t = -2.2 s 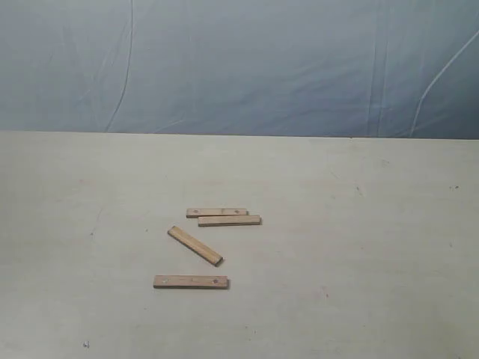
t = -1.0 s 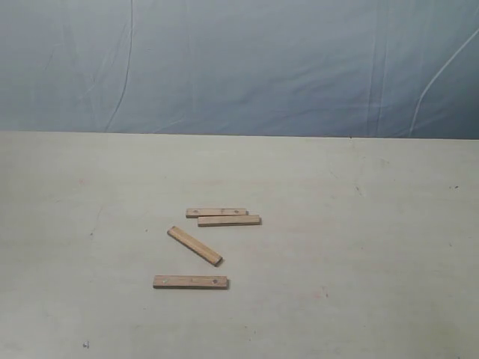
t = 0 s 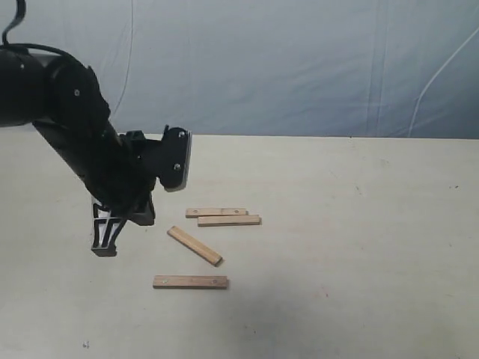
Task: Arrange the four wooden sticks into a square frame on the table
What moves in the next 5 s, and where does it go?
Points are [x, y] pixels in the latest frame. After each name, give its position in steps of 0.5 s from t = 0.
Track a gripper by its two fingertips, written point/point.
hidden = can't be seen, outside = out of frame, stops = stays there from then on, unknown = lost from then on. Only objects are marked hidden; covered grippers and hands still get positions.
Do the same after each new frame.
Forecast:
plain wooden stick: [195, 245] [195, 245] [195, 245] [195, 245] [195, 245] [186, 251] [133, 277] [156, 298] [163, 303] stops
robot's left gripper: [149, 221]/[148, 223] [189, 214]/[175, 244] [199, 230]/[185, 258] [199, 234]/[187, 255] [198, 244]/[189, 263] [190, 238]/[192, 249] [130, 269]/[145, 272] [155, 296]/[171, 296] [157, 307]/[181, 306] [122, 233]/[123, 233] outside

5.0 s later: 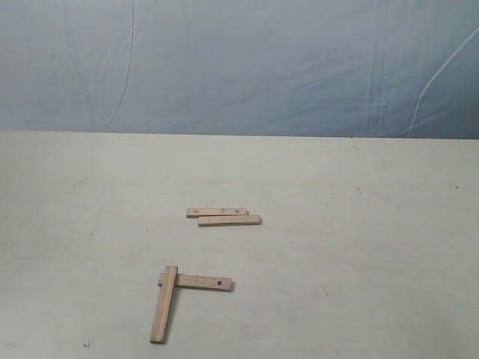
plain wooden stick: [229, 221] [229, 221] [229, 221] [229, 221] [229, 221] [229, 221] [229, 221] [229, 223] [230, 208] hidden hidden
wooden stick with two dots: [216, 212] [216, 212] [216, 212] [216, 212] [216, 212] [216, 212] [219, 207] [223, 200] stops
robot's right gripper: outside outside outside [403, 116]/[403, 116] [244, 207]/[256, 186] [246, 231]/[253, 207] [247, 235]/[254, 211] [249, 237]/[252, 228] [241, 229]/[245, 220] [254, 257]/[268, 253] [209, 301]/[227, 301]

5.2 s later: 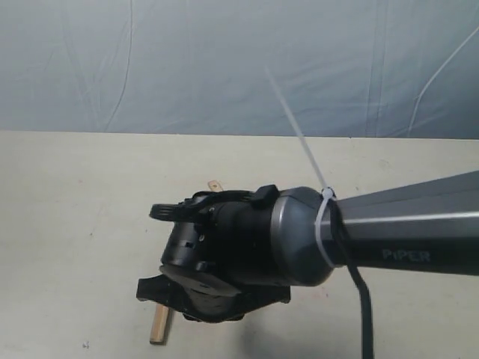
plain wooden stick: [164, 304] [164, 304] [162, 303] [160, 308] [161, 298] [178, 254] [176, 277] [174, 301] [174, 305] stops
wooden stick with two dots: hidden hidden [190, 279] hidden hidden [181, 232] [164, 261] [148, 290] [144, 296] stops
plain wooden stick: hidden hidden hidden [211, 304] [212, 286] [217, 231] [193, 246] [169, 261] [165, 264] stops
wooden stick with two dots: [224, 200] [224, 200] [224, 200] hidden [224, 200] hidden hidden [224, 200] [224, 200] [224, 200] [231, 193]
robot's right gripper: [205, 309]/[223, 309] [202, 331]/[219, 331] [192, 329]/[225, 330] [196, 311]/[236, 307] [199, 284]/[214, 279] [207, 235]/[217, 227] [179, 255]/[181, 243] [162, 276]/[162, 248] [218, 180]/[243, 172] [215, 200]/[240, 192] [214, 204]/[225, 200]

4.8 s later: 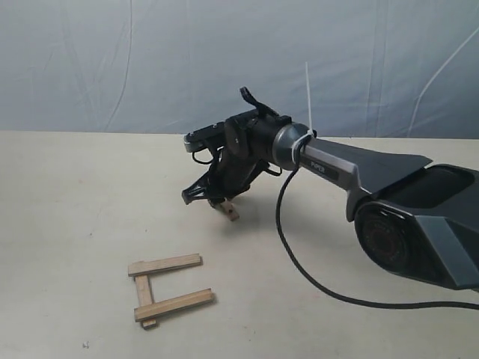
plain wooden stick: [174, 305] [174, 305] [174, 305] [174, 305] [174, 305] [174, 305] [178, 297] [183, 288] [218, 271] [238, 274] [251, 268]
wooden stick with two dots: [144, 296] [144, 296] [144, 296] [144, 296] [144, 296] [144, 296] [149, 291] [153, 285] [188, 269] [209, 268] [223, 260]
plain wooden stick: [165, 264] [165, 264] [165, 264] [165, 264] [165, 264] [165, 264] hidden hidden hidden hidden [239, 234]
wooden stick with two dots: [224, 200] [242, 182] [257, 248] [258, 253] [258, 257] [259, 261] [259, 261] [259, 261] [259, 261] [263, 257] [268, 251]
robot's right gripper: [211, 204]/[227, 197] [231, 184]/[242, 180] [248, 245]/[261, 243] [247, 254]/[260, 252] [229, 240]/[264, 232] [137, 290]/[171, 276] [124, 302]/[157, 286] [139, 284]/[154, 276] [178, 266]/[193, 260] [196, 280]/[210, 275] [211, 257]/[226, 254]

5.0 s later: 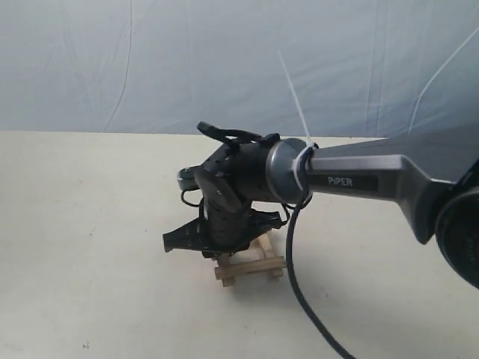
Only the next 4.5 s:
plain wooden stick: [251, 268] [254, 254] [242, 253] stops
wooden stick with two dots: [223, 260] [229, 241] [219, 240] stops
plain wooden stick: [239, 234] [251, 220] [240, 219] stops
wooden stick with two dots: [268, 251] [274, 241] [264, 240] stops
robot's right gripper: [211, 257]/[226, 254] [220, 237]/[235, 237] [211, 237]/[225, 237] [231, 215]/[234, 215] [403, 220]/[403, 220] outside outside outside outside outside

